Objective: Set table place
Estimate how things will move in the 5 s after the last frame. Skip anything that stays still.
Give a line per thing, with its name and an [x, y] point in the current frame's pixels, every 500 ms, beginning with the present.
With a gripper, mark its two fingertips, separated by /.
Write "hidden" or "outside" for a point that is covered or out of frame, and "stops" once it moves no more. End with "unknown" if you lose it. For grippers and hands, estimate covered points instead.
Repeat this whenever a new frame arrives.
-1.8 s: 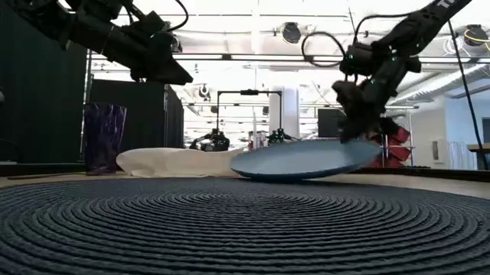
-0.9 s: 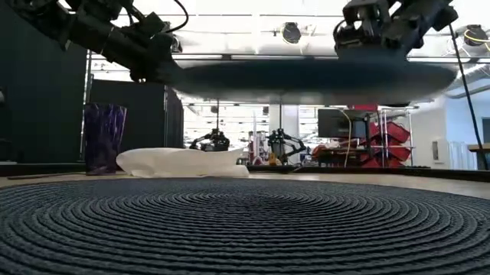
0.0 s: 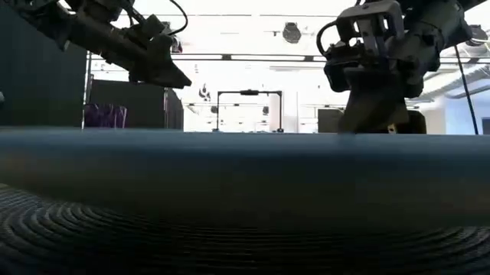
blue plate: [272, 179] [268, 212] [268, 215] [260, 78] [260, 184] [260, 211] [253, 220] stops
left gripper: [191, 83]/[187, 84] [191, 86]/[186, 86] [191, 86]/[186, 86] [190, 86]/[186, 87] [190, 87]/[185, 88] [190, 88]/[185, 89] [190, 88]/[185, 89] [189, 89]/[185, 89] [196, 88]/[190, 89] [204, 88]/[196, 90] [201, 102]/[194, 103]
right gripper: [341, 141]/[349, 146] [342, 144]/[350, 147] [342, 144]/[350, 147] [331, 96]/[338, 101] [328, 135]/[335, 140] [326, 135]/[335, 142] [310, 135]/[322, 143] [289, 134]/[298, 141] [277, 122]/[286, 126] [267, 107]/[274, 108] [271, 110]/[277, 111]

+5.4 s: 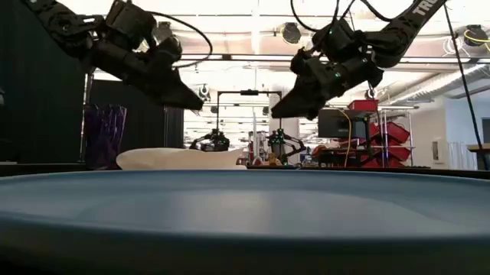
white cloth napkin: [183, 163] [183, 163] [183, 163] [183, 163] [183, 161] [199, 148] [216, 142] [220, 141] [222, 140] [227, 134] [259, 110]
left gripper: [201, 108]/[203, 103] [204, 120]/[207, 117] [195, 132]/[198, 128] [188, 161]/[191, 157] [186, 160]/[189, 157] [224, 116]/[227, 113] [230, 99]/[234, 95] [230, 96]/[234, 93] [232, 94]/[235, 91] [236, 86]/[239, 82] [244, 41]/[247, 38]
right gripper: [272, 117]/[271, 112] [273, 118]/[271, 112] [273, 117]/[272, 112] [273, 118]/[272, 112] [273, 118]/[272, 112] [273, 118]/[272, 112] [271, 113]/[267, 108] [268, 120]/[265, 116] [265, 123]/[263, 120] [264, 98]/[263, 95] [287, 43]/[284, 40]

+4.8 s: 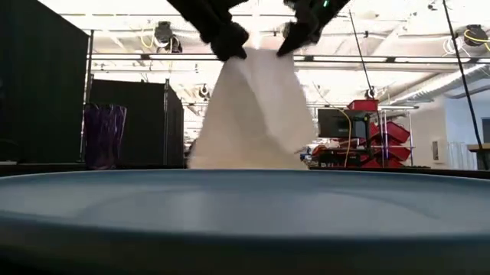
white cloth napkin: [252, 120] [269, 96] [279, 106] [288, 116] [292, 120] [295, 121] [299, 123] [298, 124] [283, 118] [252, 115] [249, 119]
left gripper: [243, 59]/[247, 56] [244, 15]/[247, 11] [240, 63]/[243, 60] [236, 112]/[239, 108] [241, 124]/[245, 120] [250, 127]/[253, 124] [245, 151]/[248, 149] [238, 161]/[242, 159] [238, 92]/[241, 89] [213, 70]/[216, 67] [206, 66]/[209, 63]
right gripper: [279, 57]/[276, 53] [299, 22]/[296, 19] [301, 25]/[299, 22] [303, 28]/[301, 25] [305, 31]/[303, 28] [307, 34]/[305, 31] [308, 35]/[305, 32] [308, 36]/[306, 33] [311, 38]/[309, 35] [317, 53]/[315, 50] [315, 58]/[313, 55]

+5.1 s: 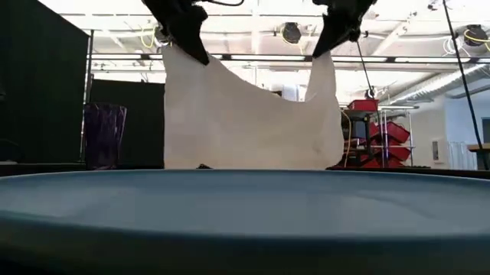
white cloth napkin: [250, 121] [246, 91] [252, 108] [243, 144] [242, 151] [242, 158] [240, 163] [239, 168] stops
left gripper: [206, 66]/[209, 63] [181, 4]/[184, 2] [168, 44]/[171, 41] [174, 105]/[178, 102] [185, 119]/[188, 116] [191, 128]/[192, 125] [189, 130]/[186, 128] [187, 132]/[180, 130] [189, 137]/[181, 136] [195, 168]/[185, 166] [191, 169]/[183, 167]
right gripper: [315, 58]/[312, 56] [341, 11]/[338, 8] [348, 46]/[345, 43] [337, 105]/[333, 103] [329, 120]/[326, 118] [324, 130]/[323, 128] [322, 133]/[325, 131] [319, 136]/[328, 135] [312, 135]/[323, 137] [306, 132]/[316, 135] [306, 132]/[316, 135]

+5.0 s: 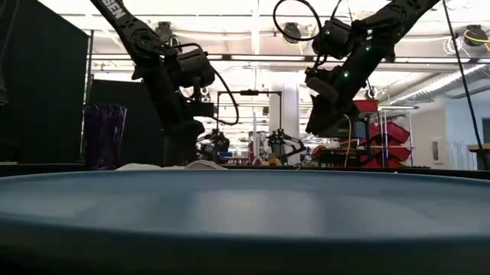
left gripper: [191, 169]/[183, 167] [187, 168]/[182, 167] [177, 170]/[174, 168] [165, 169]/[159, 167] [167, 158]/[159, 156] [185, 121]/[177, 120] [194, 80]/[186, 78] [189, 77]/[179, 76] [184, 89]/[174, 88] [179, 101]/[169, 100] [158, 126]/[149, 123]
right gripper: [306, 132]/[316, 135] [306, 132]/[316, 135] [306, 132]/[316, 135] [306, 132]/[316, 135] [312, 136]/[323, 138] [331, 151]/[342, 152] [345, 169]/[357, 167] [345, 172]/[357, 170] [346, 173]/[356, 172] stops

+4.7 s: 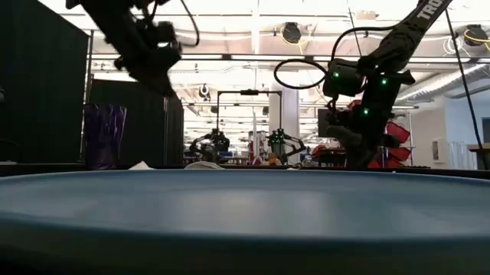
white cloth napkin: [240, 170] [243, 170] [249, 169] [257, 168] [264, 158] [260, 155] [243, 153] [215, 150] [202, 150] [196, 151] [179, 156]
left gripper: [177, 106]/[167, 105] [146, 139]/[137, 136] [133, 160]/[126, 156] [132, 172]/[128, 170] [132, 175]/[128, 173] [143, 148]/[138, 146] [143, 143]/[138, 141] [139, 143]/[134, 142] [149, 131]/[145, 130] [145, 120]/[141, 119] [145, 120]/[141, 119]
right gripper: [347, 175]/[354, 174] [347, 171]/[351, 171] [344, 165]/[347, 166] [338, 158]/[341, 159] [304, 116]/[307, 118] [283, 106]/[285, 108] [250, 103]/[252, 105] [210, 100]/[213, 103] [195, 101]/[197, 104] [183, 104]/[185, 106] [172, 105]/[176, 111]

